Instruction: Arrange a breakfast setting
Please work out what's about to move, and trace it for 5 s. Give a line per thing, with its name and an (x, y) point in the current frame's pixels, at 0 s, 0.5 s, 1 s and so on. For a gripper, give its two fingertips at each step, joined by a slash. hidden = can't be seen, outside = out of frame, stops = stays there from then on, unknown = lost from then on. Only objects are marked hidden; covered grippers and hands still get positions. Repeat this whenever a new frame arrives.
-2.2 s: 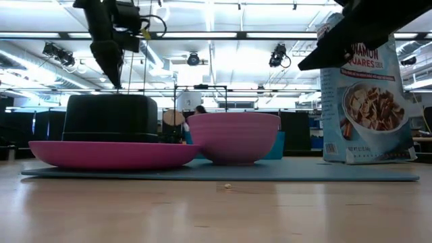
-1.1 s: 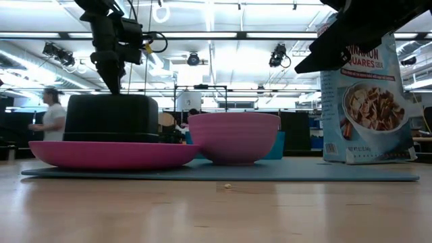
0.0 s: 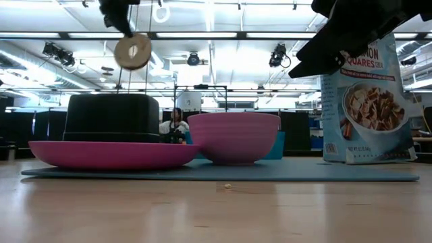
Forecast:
bagel half: (133, 52) (131, 77) (128, 102) (126, 127) (126, 134) (123, 147) stops
robot's left gripper: (131, 39)/(131, 39) (133, 34)/(132, 33) (133, 71)/(133, 70) (131, 111)/(131, 110) (131, 116)/(132, 111) (135, 47)/(131, 34) outside outside outside stops
robot's right gripper: (295, 60)/(289, 77) (299, 59)/(290, 75) (322, 56)/(304, 75) (327, 53)/(305, 74) (327, 50)/(304, 72) (323, 45)/(299, 64) (315, 24)/(289, 42) (319, 31)/(291, 47) (328, 28)/(296, 47) (350, 21)/(309, 45) (381, 5)/(324, 36)

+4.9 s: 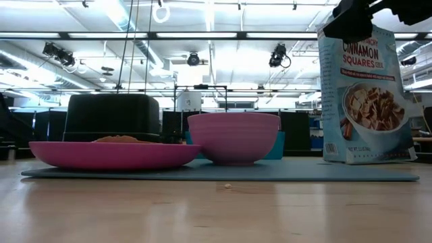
robot's right gripper: (380, 5)/(323, 37) (380, 5)/(324, 36) (381, 5)/(325, 38) (380, 5)/(325, 39) (387, 2)/(328, 38) (388, 2)/(328, 38) outside/(327, 36) outside/(335, 21) outside outside outside

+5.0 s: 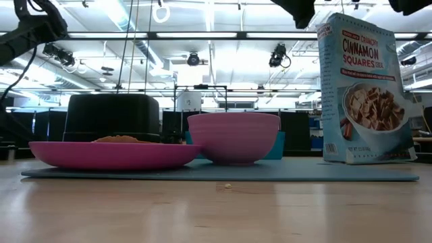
robot's right gripper: outside outside/(240, 2) outside outside outside outside outside outside/(238, 3) outside/(238, 2) outside/(238, 1) outside

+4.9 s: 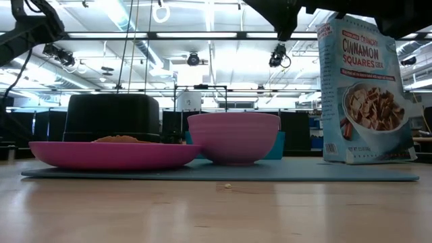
iridescent metal spoon: hidden hidden hidden (90, 24) (125, 18) (141, 24) (135, 24) (139, 21) (168, 19) (196, 18) (245, 28)
robot's right gripper: outside outside outside outside outside/(64, 8) outside outside outside outside outside/(103, 2) (232, 30)/(233, 33)

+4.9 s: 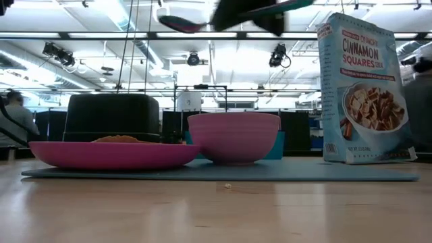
iridescent metal spoon: (235, 16) (287, 76) (327, 127) (324, 141) (321, 154) (319, 163) stops
robot's left gripper: outside outside outside outside outside outside outside outside outside outside (148, 26)/(148, 22)
robot's right gripper: (212, 27)/(213, 30) (341, 101)/(343, 102) (333, 129)/(336, 129) (309, 160)/(312, 160) (306, 162)/(313, 162) (290, 134)/(305, 134) (246, 131)/(265, 135) (253, 100)/(270, 107) (254, 9)/(266, 20) outside/(250, 6) (279, 71)/(288, 71)

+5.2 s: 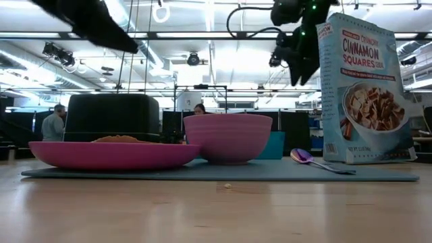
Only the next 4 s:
robot's left gripper: (139, 50)/(138, 46) (126, 74)/(123, 71) (116, 96)/(113, 95) (111, 101)/(108, 101) (110, 102)/(107, 102) (110, 102)/(107, 102) (108, 101)/(104, 101) (103, 84)/(98, 80) (103, 81)/(98, 76)
robot's right gripper: (292, 86)/(301, 85) (324, 82)/(334, 81) (309, 103)/(319, 100) (309, 106)/(319, 104) (310, 106)/(320, 104) (319, 117)/(329, 115) (325, 127)/(335, 125) (325, 127)/(333, 126) (329, 138)/(335, 137)

